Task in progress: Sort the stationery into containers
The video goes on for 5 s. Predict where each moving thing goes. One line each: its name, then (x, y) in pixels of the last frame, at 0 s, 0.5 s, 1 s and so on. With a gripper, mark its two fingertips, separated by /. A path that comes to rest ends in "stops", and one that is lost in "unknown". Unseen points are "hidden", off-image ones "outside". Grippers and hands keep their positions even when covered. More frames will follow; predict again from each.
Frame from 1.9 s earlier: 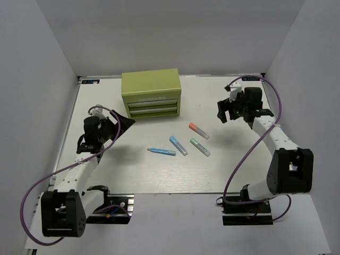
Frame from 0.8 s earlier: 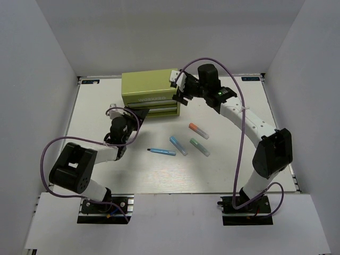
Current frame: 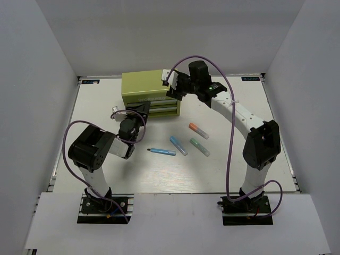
robot's left gripper: (148, 109)/(149, 102) (148, 109)/(149, 103) (148, 109)/(149, 103) (151, 113)/(152, 108) (154, 111)/(155, 106) (155, 108)/(156, 103) (154, 106)/(156, 101) (153, 106)/(154, 101) (152, 105)/(153, 100) (153, 101)/(153, 99) (154, 102)/(154, 100)

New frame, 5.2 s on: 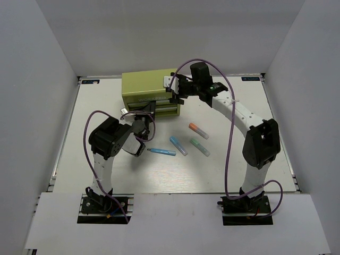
orange-capped highlighter: (199, 131) (199, 131) (199, 131) (199, 131) (199, 131) (199, 131) (199, 131) (199, 131) (199, 130) (199, 127) (182, 116)
robot's left gripper: (154, 102)/(154, 101) (154, 103)/(154, 101) (154, 105)/(154, 104) (154, 112)/(154, 111) (154, 116)/(154, 114) (154, 124)/(156, 115) (148, 117)/(156, 112) (137, 145)/(151, 138) (134, 147)/(147, 139) stops
robot's right gripper: (168, 99)/(169, 83) (166, 94)/(167, 81) (168, 94)/(168, 84) (168, 94)/(168, 84) (168, 96)/(169, 81) (176, 102)/(178, 86) (193, 114)/(194, 110) (193, 132)/(197, 124) (196, 131)/(201, 125) (201, 130)/(203, 128) (195, 110)/(196, 106)

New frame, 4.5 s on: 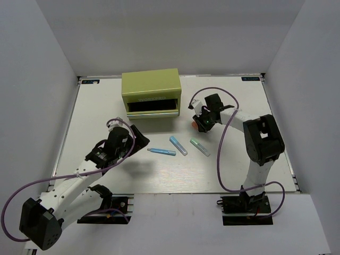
orange-capped highlighter: (200, 129) (183, 117) (166, 105) (154, 103) stops
blue-capped highlighter: (178, 146) (178, 146) (178, 146) (178, 146) (178, 146) (178, 146) (179, 145) (179, 145) (180, 146) (184, 150) (183, 123)
robot's left gripper: (135, 148)/(148, 140) (135, 148)/(149, 140) (137, 149)/(151, 142) (140, 148)/(154, 142) (158, 137)/(167, 133) (175, 145)/(185, 140) (174, 149)/(185, 144) (176, 146)/(183, 143) (175, 148)/(179, 146) (182, 152)/(187, 152) (182, 126)/(187, 128)
robot's right gripper: (200, 130)/(202, 128) (197, 111)/(198, 107) (165, 102)/(165, 98) (159, 107)/(159, 97) (189, 106)/(190, 104) (206, 131)/(211, 127) (208, 132)/(213, 128) stops

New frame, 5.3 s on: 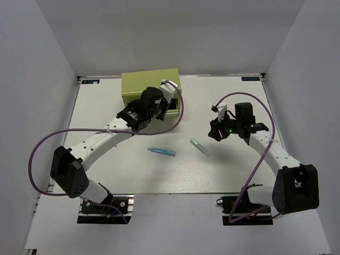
green-capped highlighter: (200, 147) (200, 147) (200, 147) (200, 147) (200, 147) (200, 147) (200, 146) (191, 122) (166, 103) (159, 106) (157, 110)
robot's left gripper: (162, 106)/(166, 109) (160, 99)/(163, 103) (156, 98)/(159, 102) (152, 95)/(158, 104) (145, 92)/(162, 101) (130, 143)/(144, 136) (132, 154)/(142, 141) (137, 160)/(143, 146) (140, 160)/(147, 145) (146, 159)/(153, 144) (153, 153)/(158, 144)
robot's right gripper: (208, 134)/(214, 128) (209, 134)/(215, 128) (209, 134)/(215, 128) (209, 134)/(214, 128) (204, 142)/(209, 134) (198, 149)/(204, 141) (200, 144)/(201, 143) (190, 124)/(191, 120) (163, 103)/(163, 98) (158, 105)/(158, 97) (173, 108)/(175, 101)

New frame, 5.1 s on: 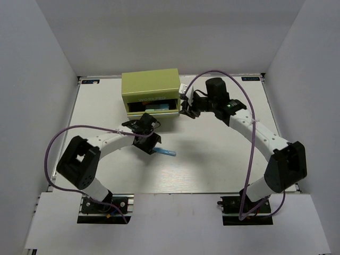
blue pointed pen: (161, 152) (161, 152) (161, 154) (161, 150) (164, 133) (158, 136) (150, 151) (150, 157) stops
robot's left gripper: (155, 151)/(160, 143) (159, 156)/(164, 149) (161, 157)/(164, 154) (162, 153)/(164, 150) (164, 133)/(167, 132) (157, 138)/(160, 137) (151, 153)/(153, 150) (149, 164)/(153, 157) (146, 167)/(152, 155) (145, 162)/(152, 148) (150, 151)/(156, 141)
robot's right gripper: (179, 112)/(181, 105) (190, 117)/(193, 110) (194, 119)/(197, 113) (195, 121)/(199, 113) (196, 123)/(200, 115) (197, 124)/(201, 117) (196, 125)/(200, 117) (178, 113)/(178, 113) (161, 121)/(161, 121) (158, 109)/(158, 109) (160, 105)/(160, 105)

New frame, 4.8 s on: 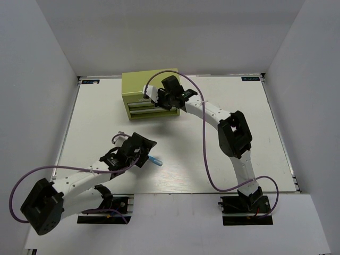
robot's left gripper: (148, 156)/(155, 143) (154, 138)/(156, 134) (155, 122)/(158, 113) (152, 116)/(154, 108) (152, 115)/(153, 107) (152, 112)/(152, 107) (153, 108)/(153, 106) (153, 109)/(153, 107) (154, 118)/(154, 116) (155, 123)/(157, 114) (147, 139)/(156, 129)
robot's right gripper: (160, 105)/(160, 105) (169, 114)/(169, 105) (164, 99)/(166, 85) (162, 91)/(164, 78) (162, 92)/(164, 80) (162, 92)/(164, 81) (163, 94)/(165, 83) (163, 94)/(165, 83) (163, 94)/(165, 82) (164, 96)/(167, 82) (175, 110)/(176, 100)

